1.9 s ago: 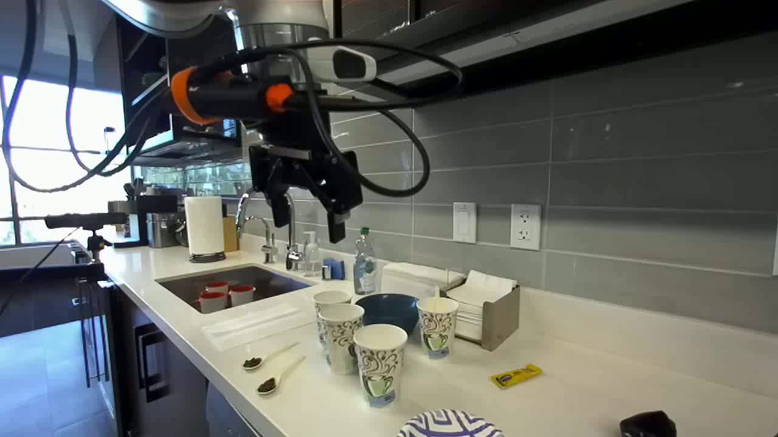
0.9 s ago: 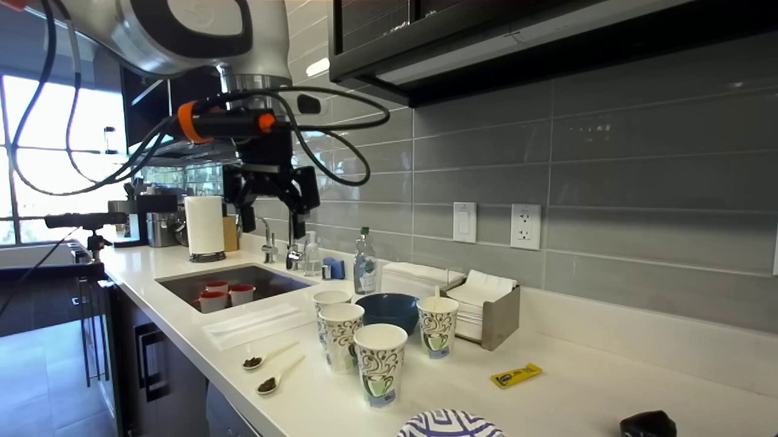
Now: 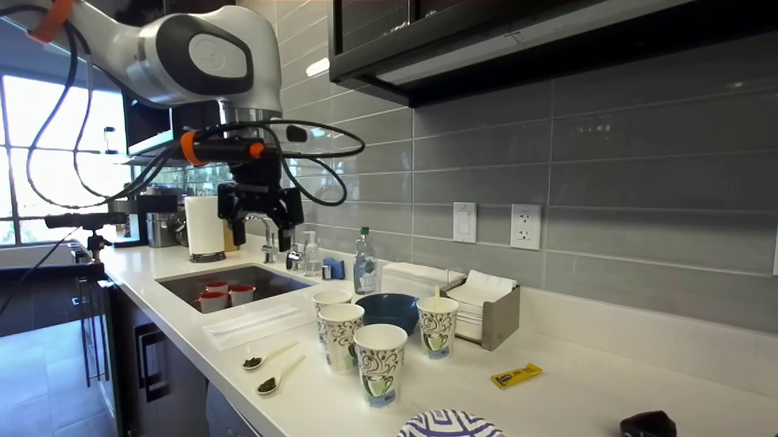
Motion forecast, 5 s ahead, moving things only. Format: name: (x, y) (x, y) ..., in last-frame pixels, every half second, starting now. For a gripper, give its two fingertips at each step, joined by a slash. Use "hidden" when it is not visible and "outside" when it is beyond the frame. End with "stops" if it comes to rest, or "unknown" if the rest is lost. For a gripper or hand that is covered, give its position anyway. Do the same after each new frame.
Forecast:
gripper: (284, 250)/(243, 244) (265, 273)/(233, 269) (266, 285)/(235, 280) (250, 304)/(217, 298) (243, 287)/(209, 283) (243, 287)/(209, 283) (242, 288)/(208, 284) (239, 310)/(205, 307) (241, 310)/(208, 307) (255, 338)/(221, 330) (262, 342)/(229, 334)

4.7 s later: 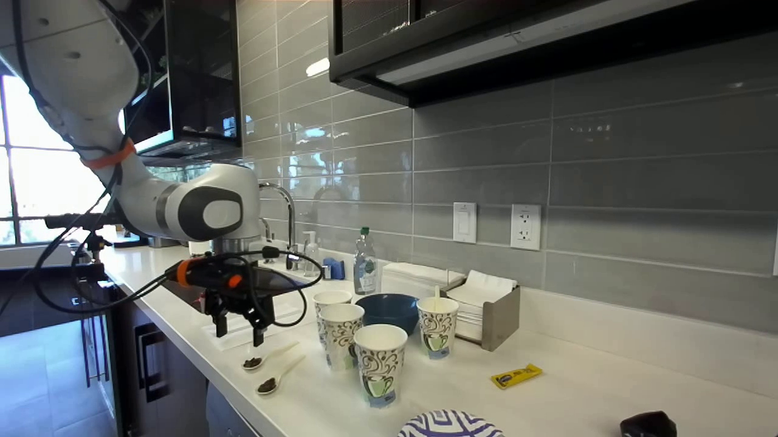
white plastic spoon: (267, 357) (267, 357) (267, 357) (267, 357) (267, 357) (266, 356) (266, 355) (267, 354) (267, 351) (265, 340) (266, 325)
gripper: (257, 343)/(223, 334) (266, 342)/(233, 334) (278, 342)/(245, 335) (284, 347)/(252, 340) (280, 351)/(258, 346) (276, 352)/(263, 349) (277, 352)/(264, 349) (274, 351)/(269, 350) (274, 345)/(270, 344) (271, 326)/(267, 326) (271, 329)/(267, 329)

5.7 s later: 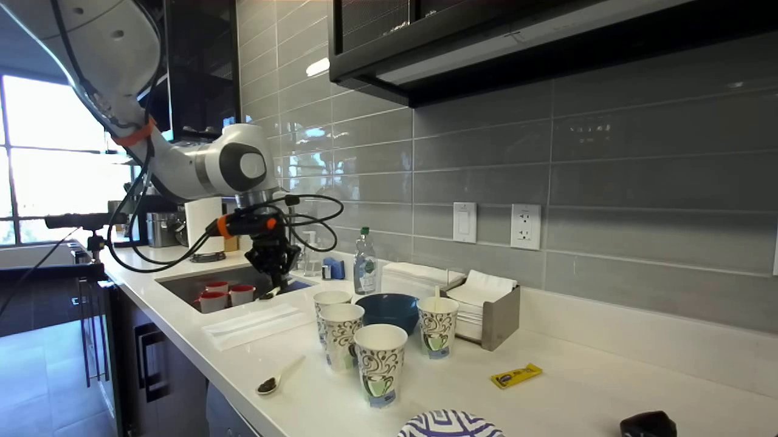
white plastic spoon: (276, 290) (284, 277) (292, 272) (309, 262) (325, 262) (328, 265) (332, 267) (334, 269) (337, 267) (337, 263) (337, 260)
gripper: (284, 288)/(279, 288) (292, 273)/(288, 274) (298, 269)/(294, 269) (316, 258)/(311, 259) (331, 257)/(327, 257) (335, 259)/(330, 259) (338, 261)/(334, 261) (340, 263)/(336, 263) (343, 260)/(339, 260) (344, 256)/(339, 256) (343, 253)/(338, 252)

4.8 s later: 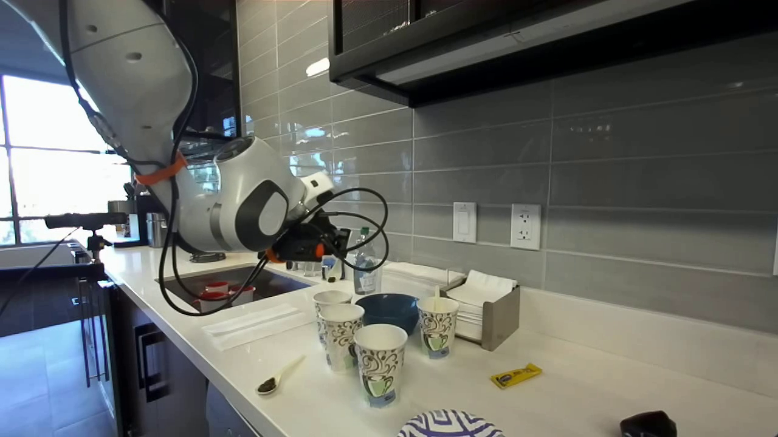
white plastic spoon: (337, 261) (337, 258) (338, 255) (339, 250) (337, 251) (312, 253) (274, 263) (259, 272) (257, 299) (249, 326) (244, 344)
gripper: (343, 255)/(338, 255) (343, 247)/(339, 246) (343, 244)/(339, 244) (345, 241)/(340, 240) (345, 243)/(341, 243) (319, 240)/(315, 240) (280, 256)/(275, 256) (265, 268)/(260, 268) (266, 290)/(262, 290) (256, 326)/(252, 325) (251, 340)/(247, 340)

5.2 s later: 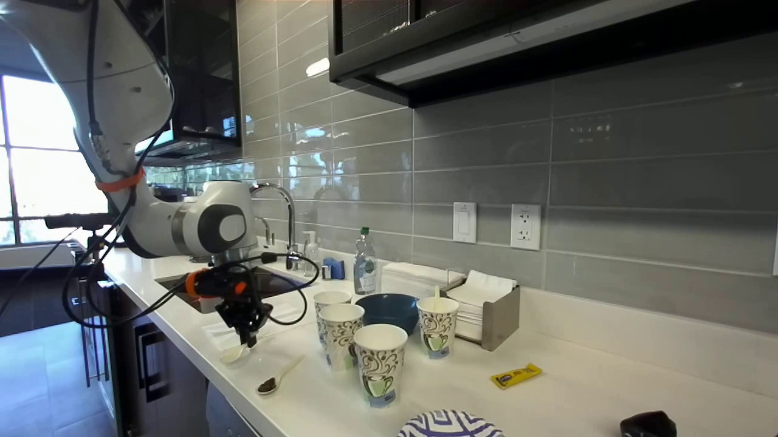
gripper: (251, 344)/(246, 343) (264, 337)/(245, 334) (284, 322)/(253, 319) (300, 333)/(269, 330) (301, 350)/(269, 346) (296, 362)/(266, 357) (296, 365)/(270, 361) (293, 369)/(274, 366) (291, 368)/(277, 366) stops

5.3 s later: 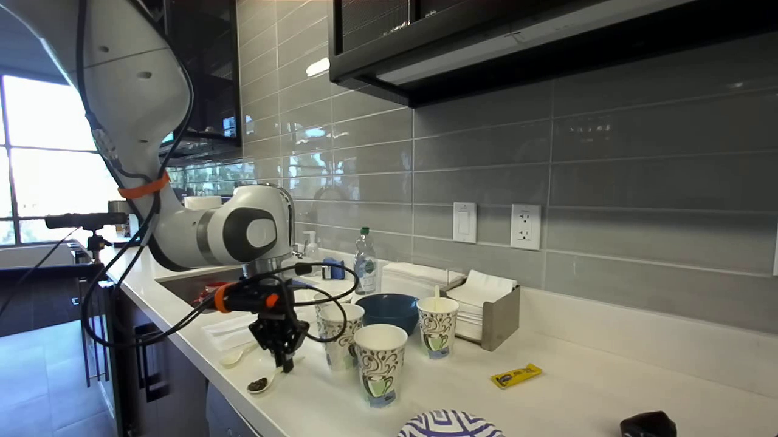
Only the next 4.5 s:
white plastic spoon: (274, 375) (277, 350) (281, 326) (283, 315) (296, 288) (320, 271) (334, 274) (344, 282) (349, 286) (353, 288)
gripper: (287, 368)/(282, 368) (291, 358)/(286, 357) (296, 324)/(291, 325) (295, 312)/(290, 313) (310, 283)/(305, 284) (332, 263)/(327, 264) (347, 265)/(342, 265) (356, 270)/(352, 270) (360, 272)/(356, 271) (363, 273)/(358, 272)

